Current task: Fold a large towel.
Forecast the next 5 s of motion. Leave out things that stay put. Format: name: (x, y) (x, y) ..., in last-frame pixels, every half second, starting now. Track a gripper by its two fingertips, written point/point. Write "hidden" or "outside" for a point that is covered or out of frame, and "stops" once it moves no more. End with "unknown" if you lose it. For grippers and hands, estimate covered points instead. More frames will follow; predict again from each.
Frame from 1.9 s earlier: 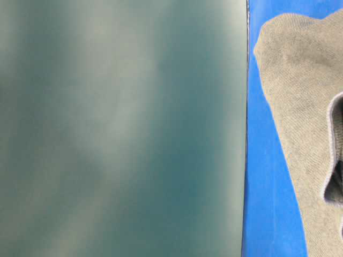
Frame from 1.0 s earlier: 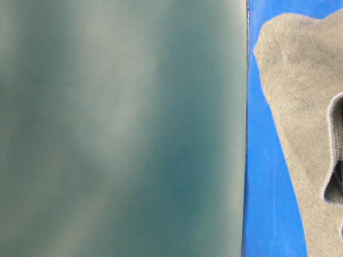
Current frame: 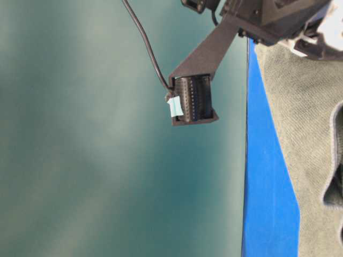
large grey-green towel: (310, 128) (291, 142) (197, 149) (169, 132) (151, 128) (168, 128) (201, 128) (227, 128) (256, 128) (287, 128) (317, 128)
right gripper: (342, 63)/(342, 59) (260, 66)/(260, 60) (84, 42)/(87, 36) outside outside outside outside outside outside outside outside

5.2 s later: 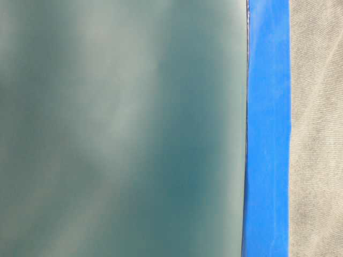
large grey-green towel: (317, 128) (317, 128) (317, 128) (296, 128) (275, 128) (254, 128) (216, 135) (182, 141) (199, 128) (249, 104) (284, 91)
right gripper: outside outside outside outside outside outside (109, 42)/(111, 39) (95, 64)/(97, 61) (105, 83)/(108, 80) (138, 89)/(141, 86) (165, 98)/(166, 95)

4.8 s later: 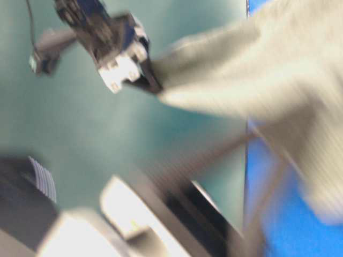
large grey-green towel: (281, 88) (290, 97) (298, 105) (303, 110) (303, 110) (303, 110) (303, 110) (302, 110) (285, 108) (282, 108) (312, 121)
right gripper: (160, 93)/(162, 89) (173, 108)/(174, 105) (186, 124)/(185, 121) (174, 118)/(173, 115) (159, 70)/(159, 67) (207, 50)/(206, 48) (265, 51)/(262, 52) (265, 55)/(266, 51) (232, 52)/(234, 49) (221, 52)/(223, 49) (298, 18)/(299, 14)
left gripper: (314, 107)/(308, 103) outside outside outside (144, 195)/(140, 197) (190, 175)/(187, 176) (250, 154)/(247, 153) (259, 165)/(257, 162) (226, 166)/(224, 163) (225, 177)/(223, 174) (321, 238)/(317, 234)

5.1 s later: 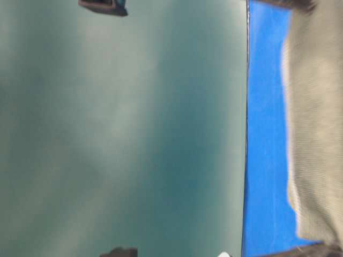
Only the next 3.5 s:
large grey-green towel: (317, 123) (325, 120) stops

